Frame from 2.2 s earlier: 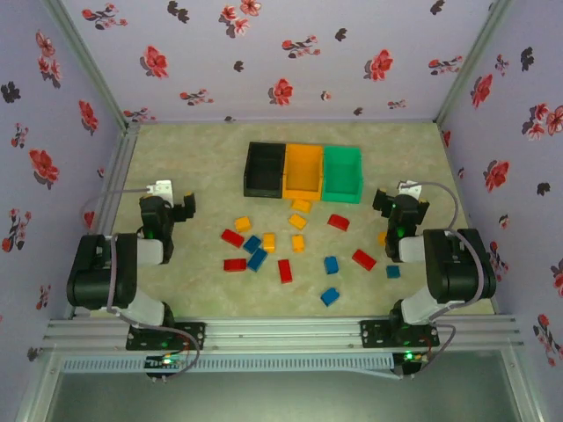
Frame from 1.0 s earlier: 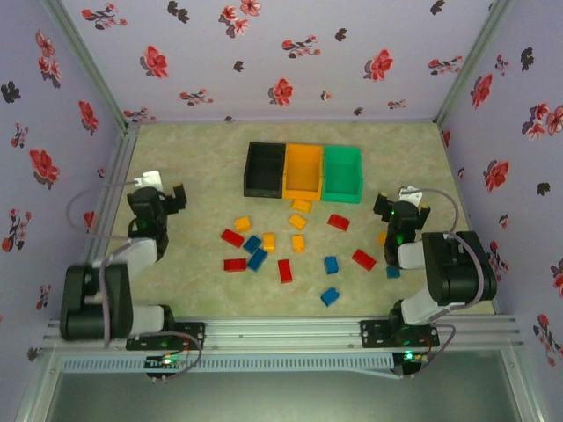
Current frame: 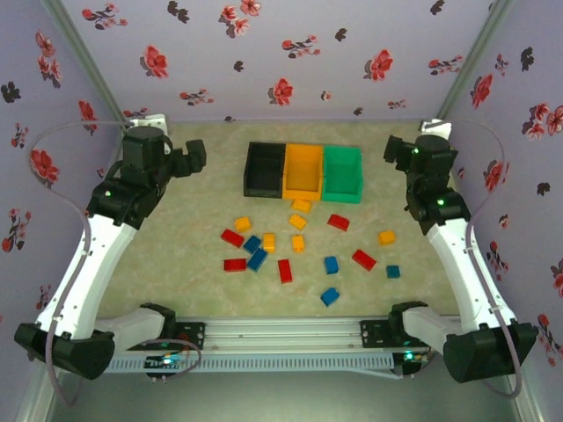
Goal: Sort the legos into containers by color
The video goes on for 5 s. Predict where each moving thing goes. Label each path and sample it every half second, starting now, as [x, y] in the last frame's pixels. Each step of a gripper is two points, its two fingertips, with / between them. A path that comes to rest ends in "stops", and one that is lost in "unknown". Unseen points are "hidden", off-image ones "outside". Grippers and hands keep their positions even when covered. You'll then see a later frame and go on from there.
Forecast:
yellow lego brick: [242, 224] [242, 224] [242, 224] [243, 224] [246, 223] [253, 204] [264, 167] [261, 176] stops
robot's left gripper: [157, 151]/[195, 145] [193, 222]/[222, 212] [221, 225]/[244, 218] [233, 222]/[253, 217] [240, 222]/[253, 220] [248, 200]/[259, 199] [256, 158]/[273, 156] [244, 169]/[265, 167] [228, 187]/[252, 183] [224, 187]/[248, 182] [222, 189]/[246, 184]
robot's right gripper: [400, 139]/[437, 148] [331, 193]/[359, 192] [317, 207]/[344, 206] [316, 211]/[342, 209] [315, 212]/[341, 210] [322, 214]/[349, 213] [364, 225]/[392, 232] [375, 237]/[401, 252] [376, 232]/[395, 247] [380, 235]/[389, 243] [362, 207]/[369, 212]

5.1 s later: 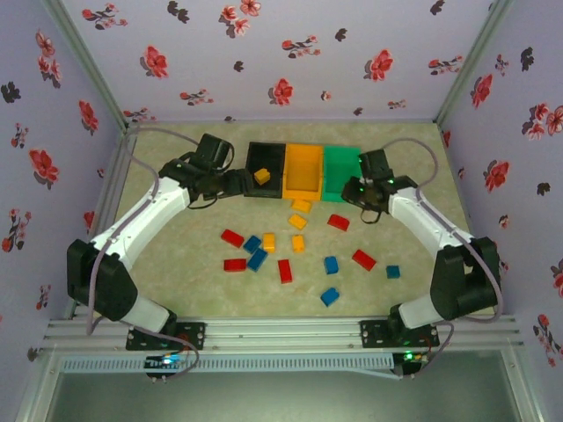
yellow lego brick: hidden hidden [272, 163] [267, 164] [261, 166] [261, 166] hidden hidden hidden hidden [259, 164]
yellow lego brick: [268, 243] [268, 243] [268, 243] [268, 243] [268, 243] [268, 238] [269, 211] [269, 185] [271, 174] stops
robot's left gripper: [222, 189]/[246, 184] [218, 194]/[242, 188] [221, 205]/[245, 199] [236, 215]/[260, 212] [259, 235]/[281, 235] [263, 242]/[284, 243] [270, 242]/[280, 243] [272, 191]/[282, 191] [260, 166]/[271, 164] [255, 169]/[273, 168] [236, 178]/[255, 175]
robot's right gripper: [348, 194]/[356, 198] [288, 163]/[297, 164] [269, 154]/[283, 155] [283, 166]/[300, 166] [320, 182]/[338, 185] [322, 187]/[340, 190] [325, 187]/[343, 190] [333, 192]/[351, 195] [328, 208]/[347, 210] [317, 223]/[335, 223] [314, 227]/[334, 226]

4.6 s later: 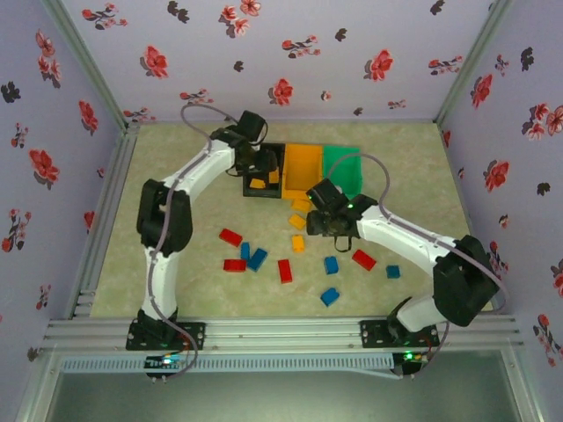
red lego brick: hidden hidden [339, 222] [340, 224] [341, 228] [342, 231] [343, 232] [340, 222] [322, 178] [311, 167] [305, 178]
robot's left gripper: [252, 169]/[271, 167] [232, 183]/[251, 180] [221, 188]/[241, 185] [217, 188]/[238, 184] [216, 189]/[237, 185] [215, 190]/[236, 186] [214, 190]/[236, 186] [213, 189]/[235, 185] [217, 191]/[239, 187] [215, 194]/[237, 190] [214, 211]/[236, 208]
robot's right gripper: [314, 225]/[333, 225] [317, 225]/[338, 224] [330, 226]/[355, 221] [326, 224]/[349, 218] [326, 222]/[342, 218] [332, 227]/[345, 225] [335, 233]/[350, 231] [337, 221]/[346, 220] [321, 162]/[330, 162] [301, 155]/[318, 156] [299, 159]/[319, 160]

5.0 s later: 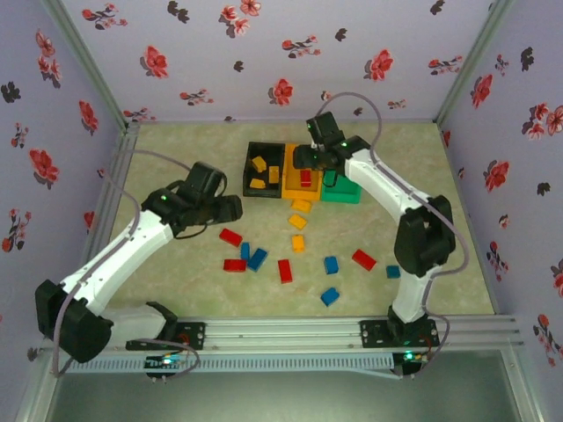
blue lego brick: [245, 251] hidden hidden hidden [252, 240] hidden hidden [340, 182] [344, 185] stops
robot's left gripper: [214, 212]/[236, 208] [231, 252]/[252, 251] [236, 252]/[254, 251] [237, 251]/[249, 250] [243, 246]/[251, 245] [272, 198]/[279, 199] [315, 168]/[322, 169] [334, 167]/[343, 168] [326, 165]/[342, 165] [297, 164]/[315, 165] [274, 161]/[293, 161]
robot's right gripper: [300, 160]/[320, 160] [312, 178]/[333, 179] [318, 180]/[339, 181] [318, 181]/[340, 183] [322, 182]/[344, 183] [343, 187]/[366, 189] [362, 200]/[386, 204] [364, 202]/[388, 206] [363, 208]/[388, 213] [363, 235]/[386, 240] [333, 255]/[355, 257]

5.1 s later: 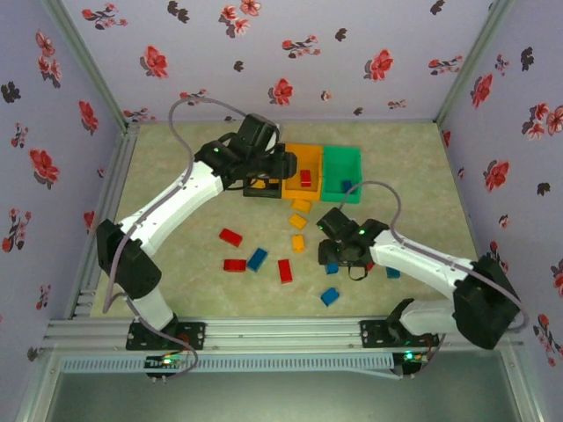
blue lego brick: [331, 265] [331, 265] [331, 265] [332, 265] [339, 218] [343, 176] hidden hidden [345, 172] stops
robot's left gripper: [272, 164]/[291, 165] [266, 170]/[286, 171] [265, 171]/[284, 172] [262, 173]/[282, 174] [259, 175]/[279, 176] [254, 182]/[274, 182] [253, 199]/[273, 198] [275, 230]/[294, 230] [284, 243]/[303, 243] [294, 243]/[306, 244] [288, 225]/[297, 226]
robot's right gripper: [327, 256]/[349, 257] [318, 260]/[337, 259] [322, 259]/[336, 259] [326, 260]/[335, 260] [336, 216]/[345, 217] [340, 168]/[349, 169] [336, 169]/[354, 172] [342, 183]/[361, 188] [343, 188]/[362, 193] stops

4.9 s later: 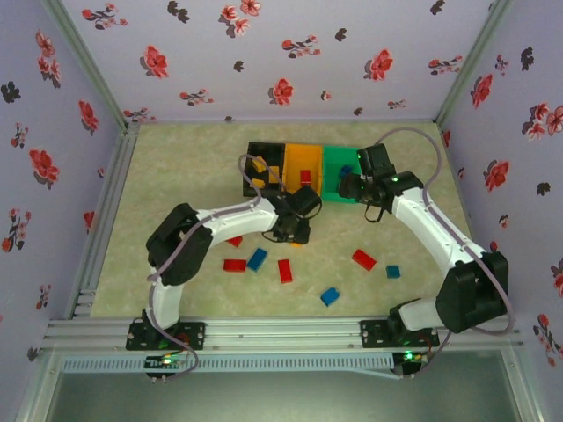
yellow lego brick: [296, 239] hidden [268, 154] [273, 166] stops
red lego brick: [363, 259] [363, 259] [363, 259] [363, 259] [363, 259] [363, 259] [362, 260] [359, 265] [355, 260] [342, 228] [314, 174]
robot's left gripper: [292, 237]/[301, 238] [263, 170]/[272, 170] [264, 151]/[272, 151] [260, 152]/[278, 151] [246, 159]/[266, 156] [245, 168]/[264, 165] [244, 171]/[263, 168] [244, 169]/[263, 166] [243, 171]/[262, 168] [240, 180]/[259, 177] [235, 187]/[255, 184]
robot's right gripper: [346, 189]/[366, 194] [346, 191]/[365, 196] [337, 196]/[357, 200] [343, 214]/[365, 218] [354, 250]/[378, 259] [351, 242]/[378, 255] [346, 242]/[372, 255] [339, 257]/[363, 267] [348, 264]/[362, 269] [341, 236]/[349, 238] [308, 167]/[315, 168]

